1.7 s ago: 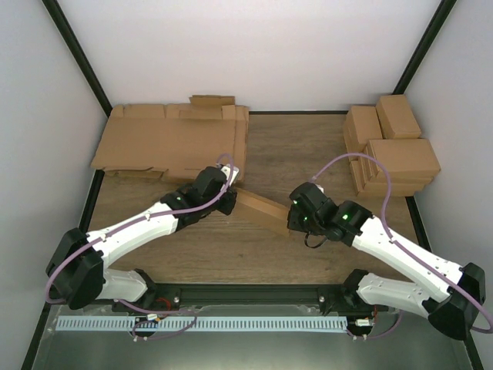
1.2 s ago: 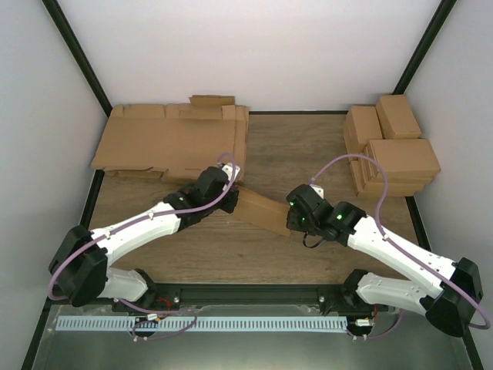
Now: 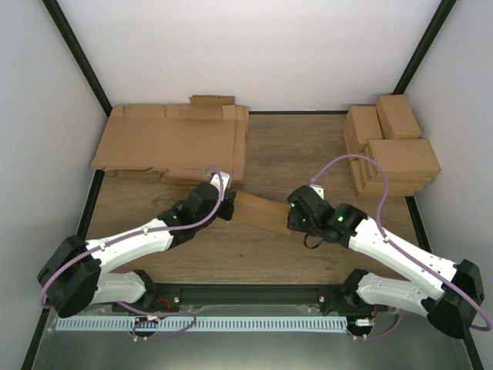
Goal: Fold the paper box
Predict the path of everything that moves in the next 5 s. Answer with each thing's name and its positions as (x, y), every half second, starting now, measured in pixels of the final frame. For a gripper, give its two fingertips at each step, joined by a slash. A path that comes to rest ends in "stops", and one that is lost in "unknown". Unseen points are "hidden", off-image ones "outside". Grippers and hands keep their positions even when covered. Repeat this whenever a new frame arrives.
robot's left gripper: (235, 194)/(235, 195) (233, 196)/(233, 197) (233, 196)/(233, 197) (233, 197)/(234, 197) (234, 196)/(234, 197) (235, 196)/(236, 196) (237, 197)/(238, 197) (239, 197)/(240, 198) (240, 198)/(240, 198) (236, 200)/(243, 203) (226, 195)/(249, 206)
robot's right gripper: (295, 217)/(295, 217) (295, 216)/(295, 216) (291, 214)/(305, 215) (289, 198)/(300, 199) (285, 210)/(292, 210) (282, 212)/(295, 212) (275, 217)/(297, 216) (278, 216)/(294, 215) stops

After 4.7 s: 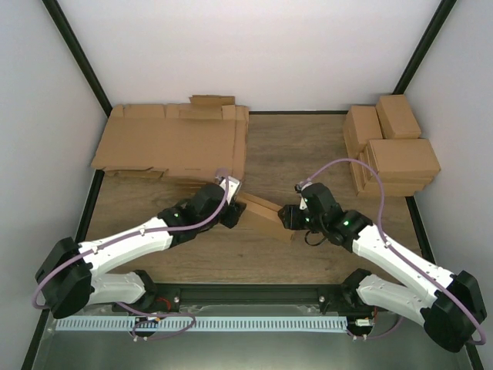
robot's left gripper: (234, 200)/(246, 206) (213, 189)/(241, 192) (220, 195)/(232, 186) (228, 186)/(232, 188) (234, 186)/(238, 190) (234, 188)/(238, 192) (233, 189)/(236, 192) (231, 188)/(236, 193) (233, 190)/(234, 192) stops

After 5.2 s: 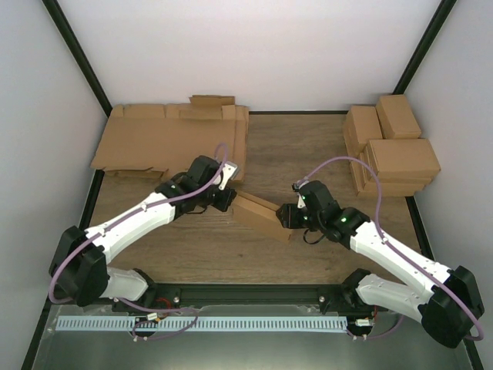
small brown cardboard box: (261, 216) (261, 217) (260, 216) (260, 216) (260, 215) (261, 213) (265, 212) (267, 212) (270, 213) stops
robot's right gripper: (277, 213)/(291, 212) (278, 214)/(292, 213) (273, 217)/(290, 216) (273, 216)/(290, 215) (273, 214)/(290, 213) (269, 218)/(291, 213) (257, 200)/(279, 184) (258, 208)/(277, 187) (266, 203)/(286, 195) (294, 216)/(309, 218) (301, 215)/(312, 216)

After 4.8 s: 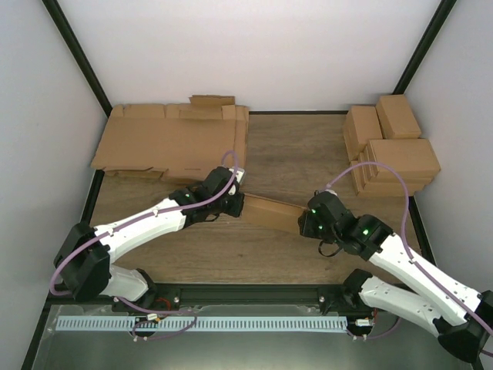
small brown cardboard box: (272, 214) (271, 213) (271, 212) (268, 213) (265, 214) (258, 210) (252, 208) stops
robot's left gripper: (241, 199)/(242, 199) (241, 199)/(242, 199) (241, 199)/(241, 200) (238, 200)/(239, 200) (233, 199)/(233, 199) (222, 196)/(222, 196) (219, 200)/(220, 200) (218, 201)/(219, 201) (218, 201)/(219, 201) (220, 198)/(221, 198) (222, 197)/(222, 198)
robot's right gripper: (299, 220)/(311, 222) (301, 211)/(309, 211) (306, 208)/(310, 208) (304, 208)/(304, 208) (298, 209)/(299, 209) (288, 207)/(288, 207) (284, 207)/(285, 207) (282, 208)/(282, 208) (282, 207)/(282, 207) (283, 204)/(283, 204) (285, 202)/(285, 202)

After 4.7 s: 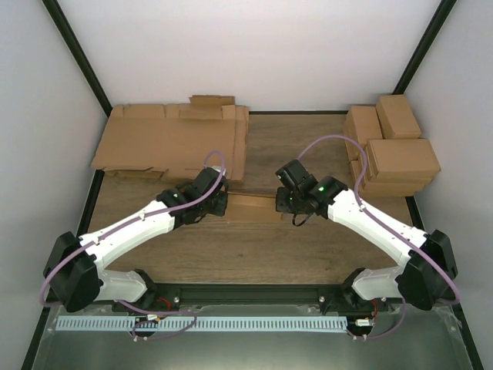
robot's left gripper: (220, 197)/(221, 198) (222, 197)/(223, 197) (224, 197)/(225, 198) (225, 197)/(225, 197) (225, 197)/(225, 197) (225, 197)/(227, 197) (218, 201)/(228, 203) (203, 189)/(223, 180) (213, 205)/(228, 185) (221, 205)/(230, 187) (226, 205)/(230, 194)
robot's right gripper: (283, 203)/(283, 203) (285, 203)/(285, 203) (282, 206)/(290, 207) (285, 201)/(295, 201) (284, 196)/(294, 197) (287, 200)/(294, 202) (287, 201)/(292, 202) stops

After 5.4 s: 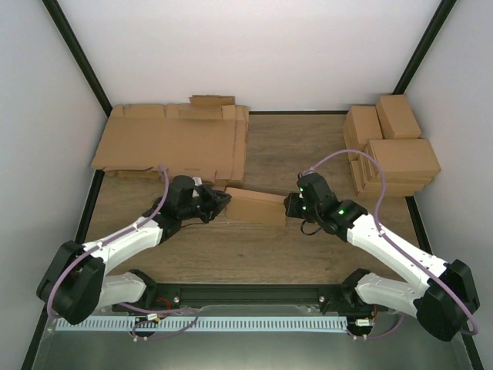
robot's left gripper: (229, 199)/(230, 197) (229, 199)/(229, 198) (228, 201)/(228, 201) (228, 201)/(228, 201) (228, 201)/(228, 201) (228, 202)/(228, 201) (228, 202)/(228, 201) (218, 208)/(221, 202) (224, 178)/(224, 177) (225, 185)/(225, 185) (229, 193)/(229, 193)
robot's right gripper: (285, 203)/(289, 203) (285, 204)/(293, 206) (288, 194)/(298, 196) (279, 186)/(279, 186) (284, 192)/(284, 192) (282, 209)/(282, 209) (282, 200)/(282, 200) (282, 210)/(282, 210) (283, 209)/(283, 209) (283, 209)/(283, 209) (284, 198)/(284, 198)

